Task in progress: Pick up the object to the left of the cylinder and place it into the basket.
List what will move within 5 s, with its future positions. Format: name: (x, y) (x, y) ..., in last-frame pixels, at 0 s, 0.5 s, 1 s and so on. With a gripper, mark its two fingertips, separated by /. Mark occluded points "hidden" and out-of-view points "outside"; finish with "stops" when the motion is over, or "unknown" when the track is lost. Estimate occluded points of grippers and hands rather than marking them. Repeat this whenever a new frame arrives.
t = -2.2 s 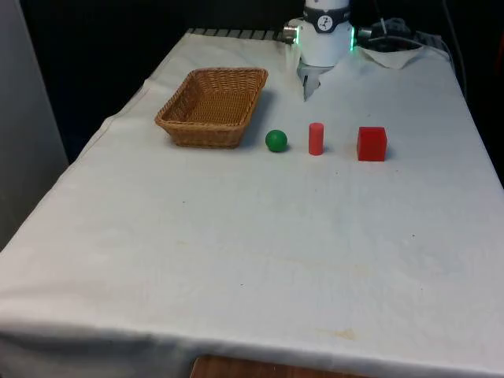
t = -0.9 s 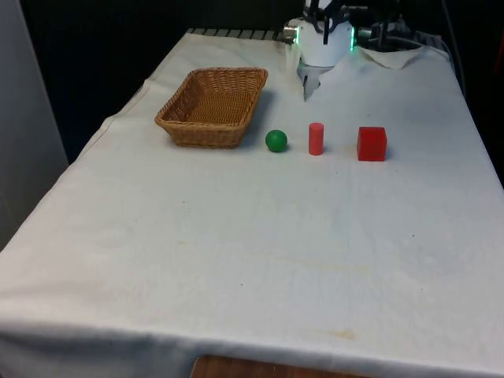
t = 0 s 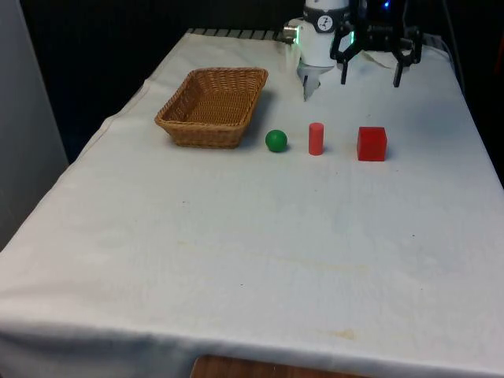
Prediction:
red cube: (372, 144) (372, 144) (372, 144) (372, 144) (369, 144) (368, 139) (367, 134) (361, 124) (354, 114) (343, 105) (329, 96)
black two-finger gripper: (343, 83)/(396, 86) (350, 103)/(402, 106) (357, 123)/(407, 127) (349, 140)/(398, 145) (351, 153)/(383, 156) (351, 147)/(382, 151) (350, 142)/(381, 145) (345, 133)/(375, 136) (337, 124)/(368, 126) (326, 114)/(357, 117) (313, 105)/(343, 107)

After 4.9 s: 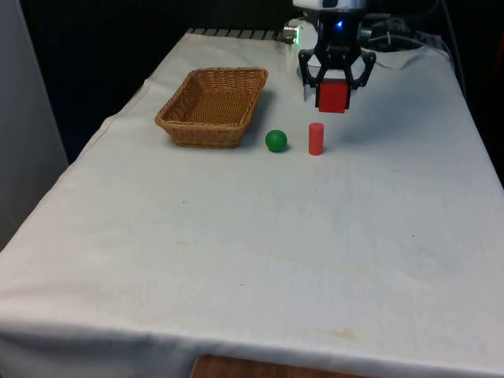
red cube: (333, 97) (313, 92) (290, 89) (268, 86) (248, 85) (227, 83) (215, 82) (216, 83) (217, 84) (217, 85) (216, 104)
black two-finger gripper: (317, 106)/(347, 109) (298, 101)/(328, 103) (275, 99)/(305, 100) (254, 97)/(283, 98) (234, 94)/(262, 97) (213, 93)/(241, 95) (202, 91)/(230, 94) (202, 92)/(230, 95) (203, 93)/(230, 96) (203, 94)/(231, 97) (199, 96)/(231, 101)

